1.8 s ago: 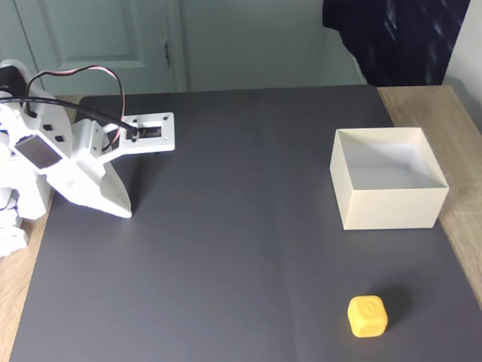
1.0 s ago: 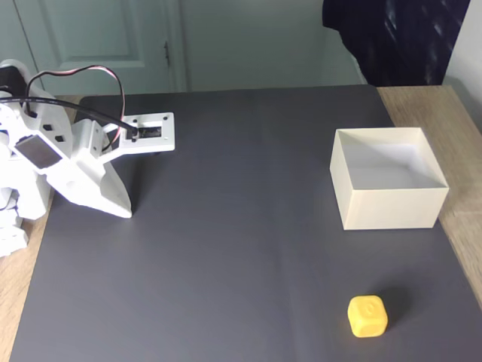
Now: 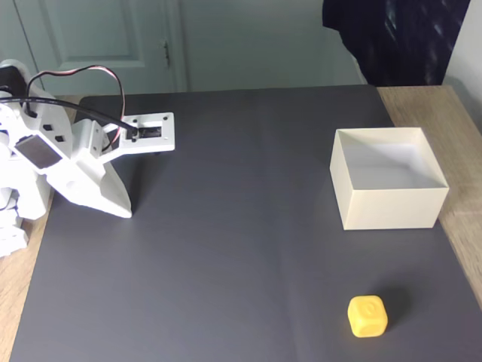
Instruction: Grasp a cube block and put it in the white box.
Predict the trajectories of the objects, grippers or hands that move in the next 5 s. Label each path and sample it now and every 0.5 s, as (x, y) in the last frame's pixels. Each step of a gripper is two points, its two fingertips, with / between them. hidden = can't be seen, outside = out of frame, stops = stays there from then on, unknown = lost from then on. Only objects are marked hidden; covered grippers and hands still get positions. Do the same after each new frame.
gripper: (136, 216)/(137, 215) (136, 216)/(137, 215) (136, 216)/(137, 215) (134, 218)/(135, 217) (142, 211)/(142, 211) (185, 166)/(185, 166) (266, 153)/(267, 152) (319, 222)/(330, 214) (344, 263)/(376, 241) (356, 310)/(394, 288) (389, 333)/(427, 312)

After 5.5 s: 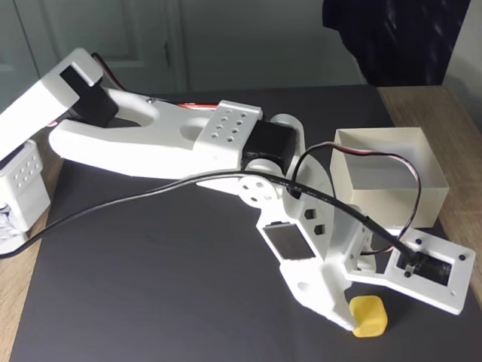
yellow cube: (368, 316) (368, 316) (368, 316) (371, 322) (375, 293) (379, 254) (383, 216) (397, 142) (404, 124) (399, 142) (374, 179)
gripper: (381, 341)/(427, 317) (379, 353)/(427, 329) outside/(429, 343) outside/(420, 351) (391, 350)/(408, 340) (398, 308)/(414, 297) (412, 224)/(427, 210) (425, 145)/(436, 129) (434, 128)/(443, 112) (435, 151)/(443, 136) (438, 151)/(457, 115)

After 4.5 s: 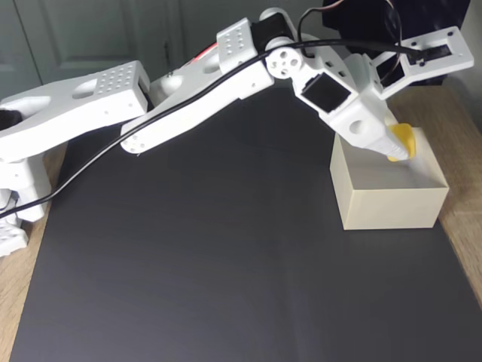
yellow cube: (399, 142) (374, 179) (368, 185) stops
gripper: (435, 151)/(443, 136) (438, 151)/(457, 115) (398, 127)/(405, 116) (367, 65)/(367, 65) (341, 1)/outside (279, 13)/(279, 13) (230, 53)/(230, 53) (201, 99)/(201, 99) (178, 151)/(178, 150) (171, 184)/(171, 183) (147, 212)/(147, 212)

